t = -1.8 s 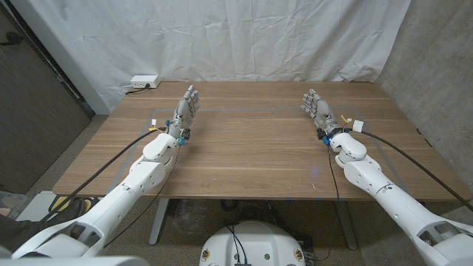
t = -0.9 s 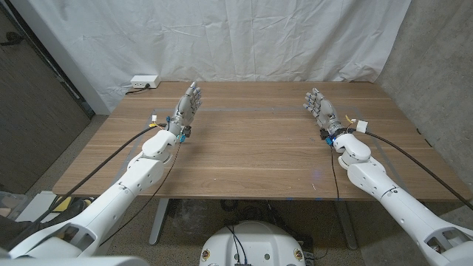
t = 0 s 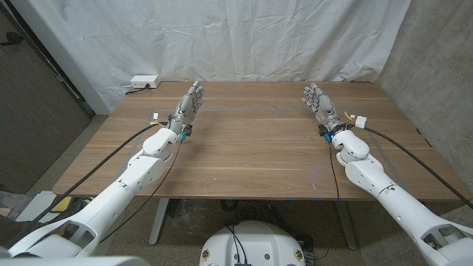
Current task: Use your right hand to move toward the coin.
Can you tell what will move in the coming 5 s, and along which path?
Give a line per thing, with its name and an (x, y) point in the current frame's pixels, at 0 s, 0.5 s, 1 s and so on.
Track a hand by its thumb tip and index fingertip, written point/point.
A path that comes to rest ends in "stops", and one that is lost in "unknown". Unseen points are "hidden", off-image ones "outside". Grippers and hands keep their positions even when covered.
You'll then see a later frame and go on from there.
right robot hand: (313, 84)/(306, 88) (312, 83)/(306, 86) (311, 82)/(306, 84) (310, 80)/(307, 82) (310, 79)/(310, 82) (309, 79)/(312, 81) (309, 79)/(313, 79) (308, 79)/(313, 78) (306, 80)/(312, 78) stops

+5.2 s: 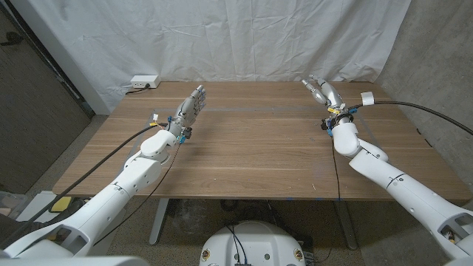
right robot hand: (302, 81)/(310, 75) (302, 82)/(309, 76) (300, 85)/(308, 78) (299, 88)/(307, 80) (298, 91)/(306, 81) (297, 93)/(306, 82) (297, 95)/(306, 84) (297, 98)/(306, 86) (296, 101)/(305, 89) (296, 103)/(305, 92) (296, 106)/(304, 96)

